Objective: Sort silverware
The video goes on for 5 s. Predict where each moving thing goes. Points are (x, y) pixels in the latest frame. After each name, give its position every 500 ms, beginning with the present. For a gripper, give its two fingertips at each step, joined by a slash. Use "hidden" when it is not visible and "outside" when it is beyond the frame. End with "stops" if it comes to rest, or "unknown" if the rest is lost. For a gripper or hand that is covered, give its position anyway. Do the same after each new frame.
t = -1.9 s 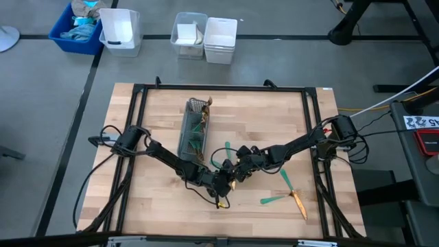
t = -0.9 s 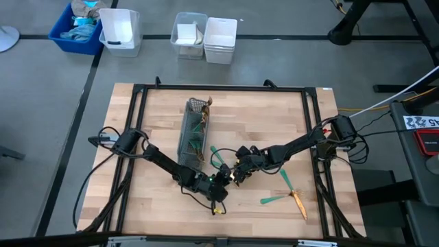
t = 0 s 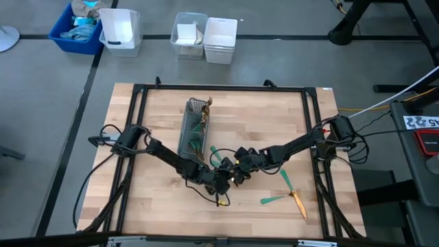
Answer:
green-handled gold spoon: (224, 165) (224, 165) (223, 165) (223, 165) (223, 165) (224, 166) (225, 165) (224, 162) (218, 156) (208, 148) (199, 140)
robot's left gripper: (233, 173)/(231, 176) (234, 170)/(232, 173) (235, 168)/(233, 171) (234, 168)/(234, 169) (234, 171)/(234, 171) (234, 173)/(234, 173) (237, 175)/(237, 175) (241, 173)/(241, 173) (238, 162)/(238, 162) (213, 144)/(213, 144) (207, 139)/(207, 139)
robot's right gripper: (233, 170)/(235, 168) (234, 173)/(235, 170) (234, 173)/(236, 170) (234, 175)/(236, 173) (234, 175)/(236, 173) (236, 175)/(238, 172) (238, 172)/(239, 169) (244, 157)/(246, 154) (256, 141)/(258, 138) stops

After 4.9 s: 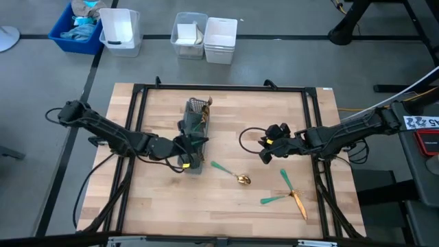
green-handled gold spoon: (231, 172) (231, 172) (231, 172) (231, 172) (231, 172) (231, 172) (231, 172) (230, 172) (231, 168) (228, 171) (222, 161)
robot's left gripper: (209, 138)/(209, 138) (206, 139)/(206, 141) (206, 142)/(208, 148) (191, 144)/(192, 150) (186, 145)/(187, 150) (187, 146)/(187, 150) (186, 146)/(187, 150) (185, 146)/(186, 150) (185, 146)/(186, 150) (185, 146)/(186, 150) (180, 140)/(181, 144)
robot's right gripper: (258, 142)/(261, 139) (258, 145)/(260, 142) (256, 161)/(257, 158) (251, 185)/(251, 181) (250, 192)/(250, 188) (248, 189)/(248, 185) (248, 187)/(248, 183) (248, 182)/(247, 179) (248, 180)/(247, 177) (244, 180)/(244, 180) (231, 177)/(231, 176)

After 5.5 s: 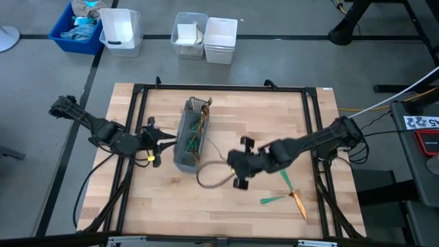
green-handled gold spoon: (216, 148) (210, 136) (204, 126) (199, 137) (195, 138) (195, 140) stops
robot's left gripper: (177, 137)/(177, 141) (173, 129)/(174, 133) (172, 128)/(174, 132) (172, 129)/(174, 133) (172, 132)/(174, 135) (172, 132)/(174, 135) (177, 134)/(178, 138) (180, 142)/(180, 147) (178, 147)/(179, 152) stops
robot's right gripper: (230, 163)/(230, 163) (217, 133)/(217, 133) (215, 127)/(215, 127) (206, 133)/(206, 133) (200, 126)/(200, 125) (200, 128)/(202, 127) (230, 172)/(232, 168) (264, 199)/(266, 195) (282, 204)/(285, 201) (291, 202)/(295, 199) (295, 201)/(299, 199)

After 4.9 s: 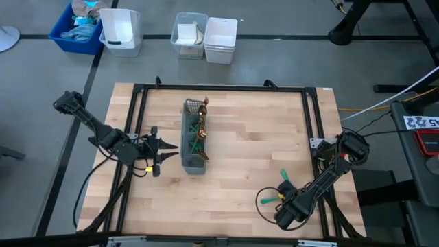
green-handled gold knife: (294, 194) (294, 194) (294, 194) (294, 194) (292, 197) (290, 200) (285, 202) (278, 203) (275, 203) (274, 202) (271, 200)
green-handled gold fork: (281, 197) (281, 197) (282, 197) (282, 197) (281, 202) (280, 207) (276, 212) (270, 216) stops
robot's right gripper: (295, 201)/(299, 199) (293, 201)/(297, 199) (292, 202)/(300, 197) (294, 201)/(300, 197) (293, 204)/(298, 200) (292, 206)/(294, 205) (290, 212)/(291, 212) (281, 211)/(281, 211) (278, 209)/(279, 209) stops

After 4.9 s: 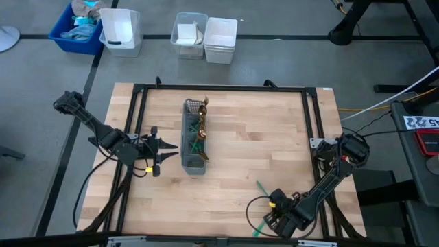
green-handled gold knife: (273, 201) (256, 193) (240, 169) (228, 146) (224, 144) (219, 142) (216, 140) (216, 138) (216, 137) (217, 139) (217, 145)
robot's left gripper: (178, 148)/(179, 152) (179, 148)/(179, 152) (179, 148)/(179, 152) (186, 143)/(187, 148) (197, 127)/(199, 132) (198, 131)/(199, 135) (198, 133)/(200, 137) (196, 132)/(198, 136) stops
robot's right gripper: (276, 210)/(277, 210) (261, 203)/(261, 203) (250, 175)/(250, 174) (234, 148)/(234, 148) (223, 145)/(223, 145) (221, 142)/(221, 142) (212, 140)/(212, 140) (216, 138)/(216, 138) (215, 137)/(215, 136) (219, 138)/(219, 137) (221, 145)/(221, 145)

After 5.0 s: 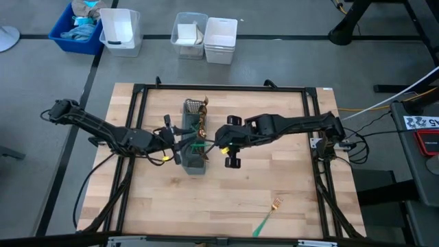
green-handled gold spoon: (198, 136) (197, 136) (196, 136) (194, 136) (194, 136) (195, 136) (197, 138) (200, 139) (202, 140) (205, 140) (207, 141)
green-handled gold spoon: (198, 141) (197, 141) (196, 141) (194, 141) (194, 141) (195, 142) (196, 143) (199, 144) (202, 145) (205, 146) (206, 146)
green-handled gold knife: (217, 145) (215, 147) (209, 143) (206, 143) (206, 143) (206, 144) (208, 145) (211, 146) stops
gray cutlery basket: (194, 137) (194, 137) (193, 137) (190, 137) (190, 137) (191, 137) (194, 139) (197, 141) (201, 142) (204, 142) (205, 143)
robot's left gripper: (195, 132)/(196, 136) (186, 127)/(187, 132) (187, 137)/(188, 142) (187, 140)/(188, 144) (170, 124)/(172, 128) (177, 134)/(179, 137) (181, 136)/(183, 139) (183, 139)/(185, 142) (188, 141)/(191, 144) stops
robot's right gripper: (221, 144)/(221, 144) (219, 147)/(219, 147) (211, 145)/(212, 144) (209, 145)/(209, 145) (210, 145)/(210, 145) (207, 145)/(207, 145) (208, 145)/(208, 145) (215, 148)/(215, 148) (215, 148)/(215, 148) (210, 148)/(210, 146) (202, 147)/(202, 143)

